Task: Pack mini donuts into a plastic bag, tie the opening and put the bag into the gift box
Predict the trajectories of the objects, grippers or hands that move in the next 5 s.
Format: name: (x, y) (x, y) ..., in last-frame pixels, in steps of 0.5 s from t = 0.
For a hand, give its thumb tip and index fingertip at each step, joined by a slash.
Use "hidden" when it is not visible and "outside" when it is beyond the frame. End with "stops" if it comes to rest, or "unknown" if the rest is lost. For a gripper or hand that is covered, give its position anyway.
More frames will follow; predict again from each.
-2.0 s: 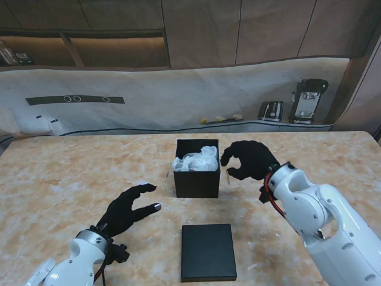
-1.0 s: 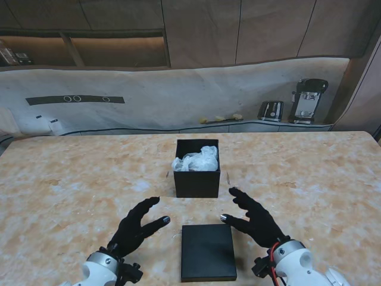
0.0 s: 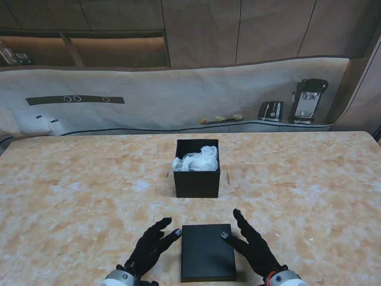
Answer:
black square box lid: (208, 253) (208, 253) (208, 253) (208, 253) (208, 252) (206, 248) (205, 244) (202, 236) (199, 221) (195, 203) (192, 180)
left hand: (181, 231)/(171, 219) (184, 234)/(174, 224) (189, 236)/(179, 227) (191, 237)/(182, 229) (192, 234)/(185, 228) (191, 231)/(185, 225) (190, 229)/(184, 222) (189, 221)/(183, 212) (186, 207)/(180, 197) (183, 190)/(177, 179) (180, 167)/(175, 158)
right hand: (222, 234)/(235, 210) (220, 238)/(234, 215) (217, 242)/(232, 219) (215, 243)/(230, 222) (215, 239)/(230, 222) (215, 235)/(229, 218) (214, 235)/(227, 217) (212, 232)/(224, 212) (210, 218)/(220, 198) (206, 200)/(216, 181) (202, 174)/(212, 159)

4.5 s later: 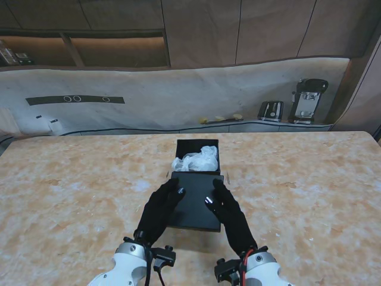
black square box lid: (195, 202) (192, 179) (189, 164) (188, 155) (188, 150) (192, 150) (195, 151) (196, 152) stops
left hand: (183, 189)/(177, 179) (180, 166)/(174, 157) (179, 149)/(174, 142) (179, 137)/(173, 133) (179, 130)/(173, 128) (182, 130)/(175, 129) (185, 130)/(178, 130) stops
right hand: (206, 199)/(215, 180) (202, 173)/(211, 158) (197, 154)/(207, 142) (193, 141)/(205, 133) (193, 135)/(204, 128) (196, 134)/(208, 128) (200, 133)/(212, 128) (200, 135)/(212, 130) (200, 136)/(212, 131) (200, 136)/(211, 131) (201, 135)/(212, 128)

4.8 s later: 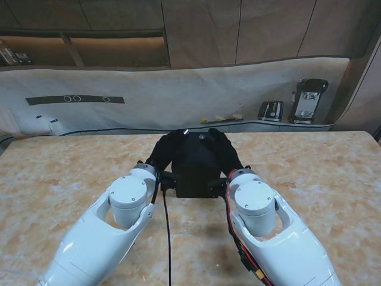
left hand: (188, 130)/(181, 130) (186, 131)/(180, 130) (186, 133)/(185, 127) (182, 149)/(178, 136) (177, 164)/(172, 145) (172, 169)/(167, 148) (169, 169)/(162, 150) (165, 168)/(159, 149) (163, 168)/(156, 149) stops
right hand: (200, 136)/(211, 129) (204, 134)/(214, 126) (207, 133)/(217, 125) (219, 155)/(231, 138) (231, 177)/(246, 152) (228, 186)/(244, 162) (220, 188)/(236, 165) (214, 185)/(232, 164) (213, 183)/(230, 162) (213, 180)/(230, 160) (213, 179)/(231, 159)

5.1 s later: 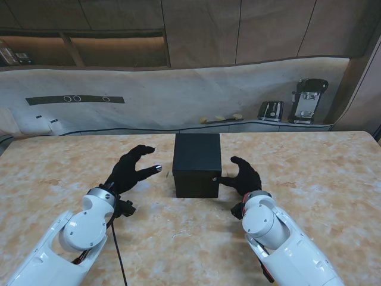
left hand: (161, 167)/(155, 149) (161, 167)/(155, 149) (167, 159)/(164, 142) (174, 154)/(173, 139) (179, 155)/(176, 139) (177, 157)/(176, 142) (173, 152)/(173, 140) (174, 146)/(174, 135) (173, 148)/(173, 139) (174, 152)/(174, 142) (176, 156)/(176, 145)
right hand: (213, 179)/(231, 159) (213, 178)/(232, 158) (213, 177)/(232, 158) (213, 176)/(232, 157) (214, 176)/(233, 158) (228, 181)/(242, 164) (236, 161)/(246, 146) (220, 145)/(227, 130) (206, 144)/(211, 129) (208, 151)/(211, 135) (211, 155)/(212, 137)

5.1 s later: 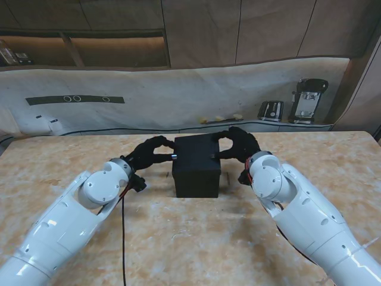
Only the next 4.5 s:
left hand: (177, 157)/(176, 146) (177, 157)/(177, 147) (177, 158)/(177, 147) (176, 159)/(176, 148) (175, 159)/(176, 149) (171, 155)/(173, 144) (165, 160)/(164, 144) (162, 185)/(161, 167) (162, 203)/(161, 182) (163, 208)/(161, 188)
right hand: (211, 156)/(213, 138) (212, 157)/(213, 138) (212, 158)/(213, 139) (213, 160)/(215, 141) (214, 163)/(217, 145) (215, 161)/(220, 142) (217, 164)/(221, 140) (224, 188)/(228, 160) (227, 208)/(231, 178) (228, 213)/(233, 183)

